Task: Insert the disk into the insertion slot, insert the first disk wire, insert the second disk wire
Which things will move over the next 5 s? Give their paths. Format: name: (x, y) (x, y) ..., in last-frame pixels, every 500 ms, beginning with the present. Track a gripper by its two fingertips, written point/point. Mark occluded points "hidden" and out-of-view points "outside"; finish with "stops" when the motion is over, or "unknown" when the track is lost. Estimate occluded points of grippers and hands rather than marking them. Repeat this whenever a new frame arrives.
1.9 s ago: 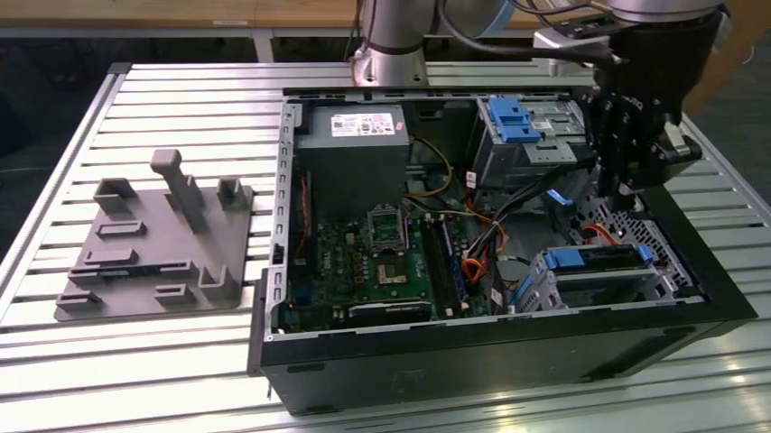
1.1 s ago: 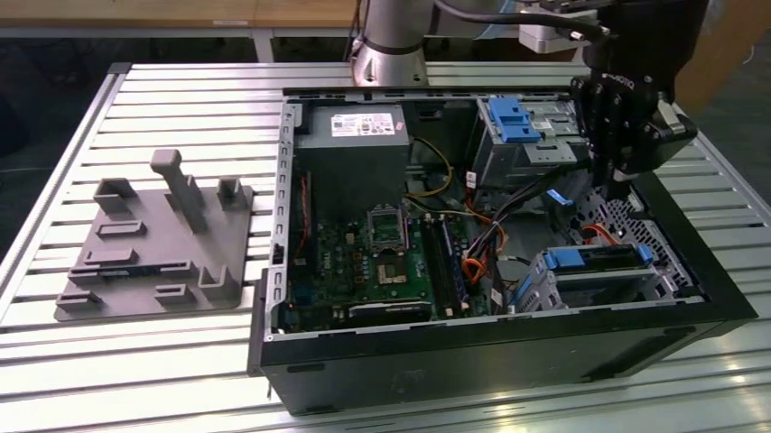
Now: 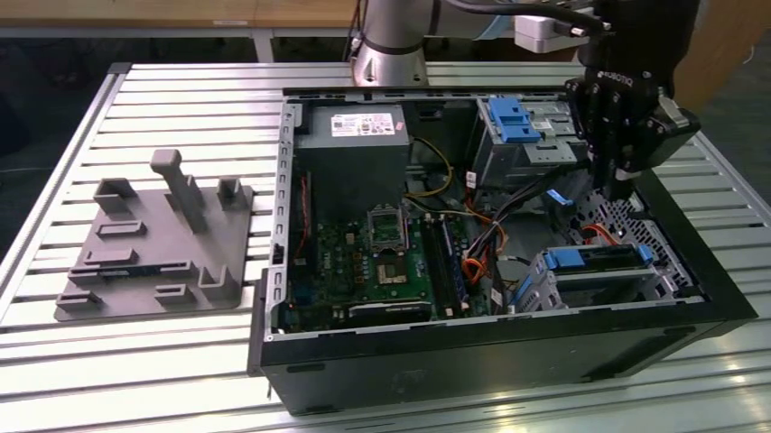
gripper: (601, 187)/(615, 197) (599, 184)/(618, 198) (591, 184)/(610, 198) (574, 186)/(592, 200) (564, 191)/(582, 205) (560, 196)/(577, 209) (558, 198)/(575, 212) stops

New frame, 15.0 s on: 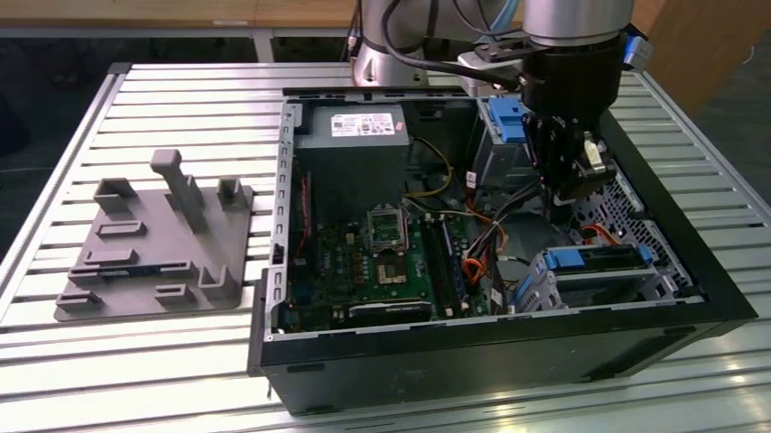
gripper: (554, 216)/(555, 218) (553, 216)/(555, 218) (552, 215)/(556, 220) (547, 210)/(558, 224) (546, 207)/(556, 221) (553, 195)/(564, 208) (555, 190)/(566, 204) (556, 191)/(567, 205) (555, 193)/(567, 207) (556, 195)/(567, 209) (558, 199)/(570, 212)

